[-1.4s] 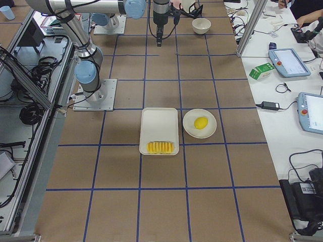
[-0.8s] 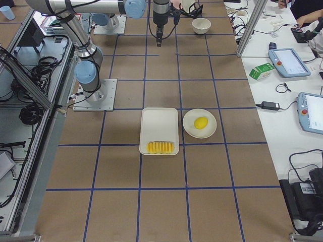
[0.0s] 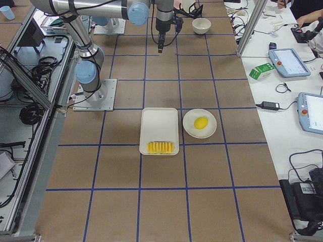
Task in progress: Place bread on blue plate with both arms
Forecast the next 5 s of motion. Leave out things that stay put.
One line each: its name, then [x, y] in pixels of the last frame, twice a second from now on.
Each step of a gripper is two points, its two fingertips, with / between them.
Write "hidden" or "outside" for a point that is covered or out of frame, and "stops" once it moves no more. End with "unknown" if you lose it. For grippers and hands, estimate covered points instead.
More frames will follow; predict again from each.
yellow ridged bread: [160, 148] [160, 148] [160, 148] [160, 148] [160, 148] [160, 148] [160, 148] [160, 148] [160, 148] [160, 146] [160, 141]
left gripper: [160, 53]/[160, 49] [161, 74]/[162, 70] [163, 96]/[163, 92] [164, 117]/[165, 113] [165, 133]/[165, 128] [165, 148]/[165, 142] [165, 153]/[165, 147] [165, 154]/[165, 147] [164, 154]/[164, 147] [164, 153]/[164, 147] [164, 147]/[164, 142]

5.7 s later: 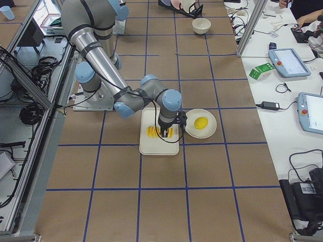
yellow ridged bread: [160, 132] [160, 117] [160, 101] [161, 85] [164, 67] [167, 52] [165, 48] [164, 44] [163, 43] [162, 43] [166, 43]
blue plate: [167, 1] [167, 1] [167, 1] [167, 1] hidden hidden hidden hidden hidden [181, 37] [178, 46]
left gripper: [165, 137]/[165, 132] [163, 121]/[164, 116] [162, 104]/[163, 100] [162, 88]/[163, 84] [166, 69]/[166, 65] [168, 54]/[168, 50] [166, 50]/[167, 47] [165, 46]/[165, 43] [164, 45]/[164, 42] [163, 44]/[164, 41] [167, 44]/[168, 41]
right gripper: outside outside outside outside outside outside outside outside outside [179, 29]/[179, 31] [177, 38]/[177, 40]

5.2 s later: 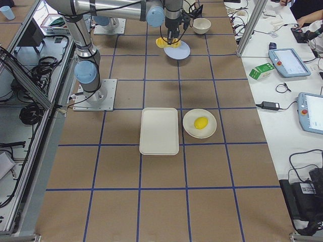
yellow ridged bread: [168, 43] [171, 43] [174, 44] [173, 47] [173, 49] [173, 51] stops
left gripper: [169, 44]/[170, 41] [172, 45]/[173, 42] [175, 46]/[175, 43] [175, 48]/[175, 45] [176, 50]/[176, 47] [176, 51]/[176, 47] [177, 50]/[177, 47] [176, 49]/[176, 46] [174, 48]/[174, 44] [171, 45]/[172, 42] [169, 43]/[170, 40]

